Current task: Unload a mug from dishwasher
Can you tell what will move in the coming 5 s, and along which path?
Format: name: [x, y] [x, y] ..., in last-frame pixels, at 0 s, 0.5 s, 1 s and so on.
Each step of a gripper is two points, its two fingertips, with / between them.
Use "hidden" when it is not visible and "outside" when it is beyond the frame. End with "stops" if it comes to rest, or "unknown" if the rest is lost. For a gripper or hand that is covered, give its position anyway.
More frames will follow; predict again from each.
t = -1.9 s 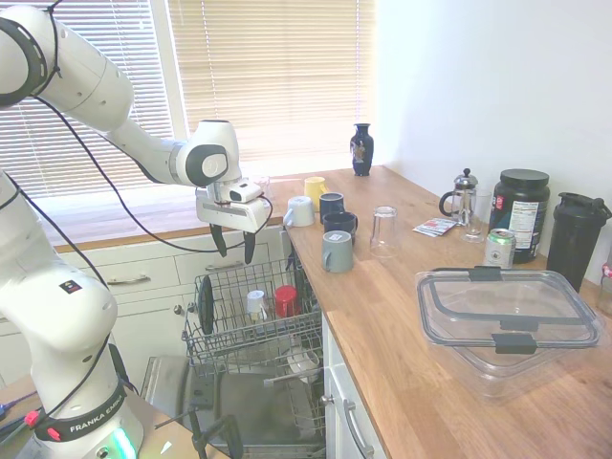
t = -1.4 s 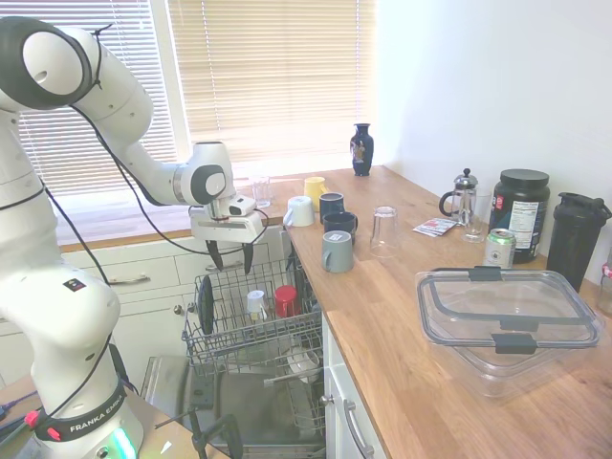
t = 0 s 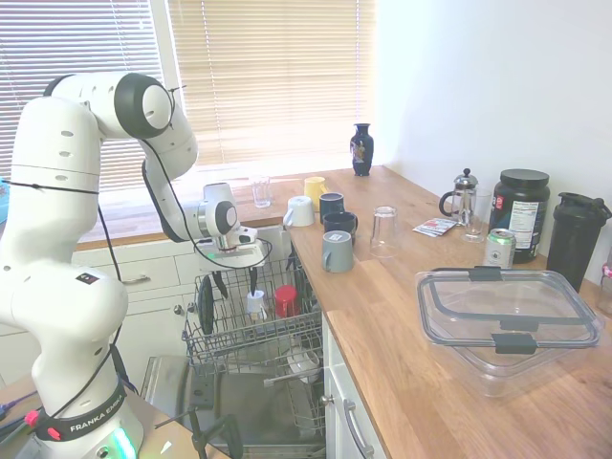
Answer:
gripper: [253, 292]/[228, 295] [260, 299]/[235, 303] [263, 303]/[239, 308] [271, 304]/[248, 310] [274, 309]/[251, 314] [269, 314]/[246, 319] [267, 314]/[244, 319] [268, 315]/[245, 320] [262, 317]/[250, 319] [258, 313]/[257, 313] [257, 313]/[255, 313]

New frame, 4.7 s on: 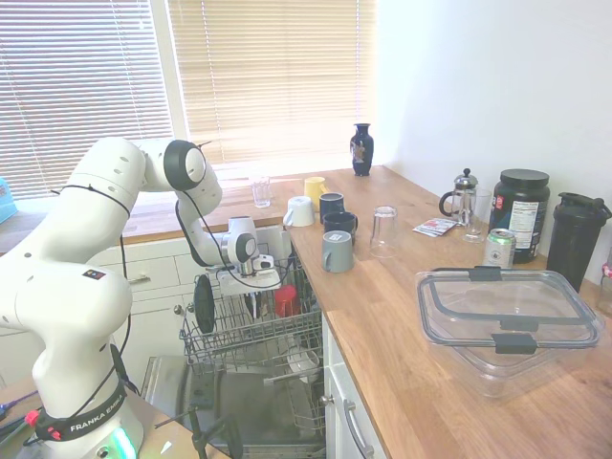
white mug: [256, 304] [257, 300] [255, 287] [256, 265] [267, 237] [279, 219] [277, 220] [279, 219] [286, 219] [291, 221] [296, 223]
gripper: [258, 314]/[256, 314] [256, 309]/[254, 310] [252, 300]/[251, 300] [252, 278]/[250, 278] [261, 245]/[260, 246] [283, 231]/[281, 231] [273, 231]/[272, 231] [273, 232]/[272, 232] [279, 232]/[278, 232] [284, 233]/[282, 233] [289, 235]/[287, 234]

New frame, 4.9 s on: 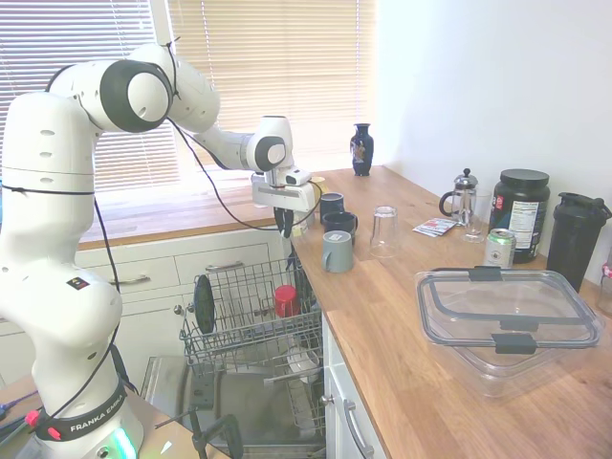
white mug: [295, 222] [299, 226] [300, 228] [301, 231] [303, 235] [305, 237] stops
gripper: [288, 234]/[286, 234] [290, 237]/[289, 237] [290, 239]/[289, 239] [292, 242]/[291, 242] [291, 247]/[290, 246] [297, 248]/[296, 248] [301, 249]/[300, 249] [302, 250]/[301, 249] [303, 251]/[298, 249] [308, 249]/[296, 245] [310, 241]/[290, 234]

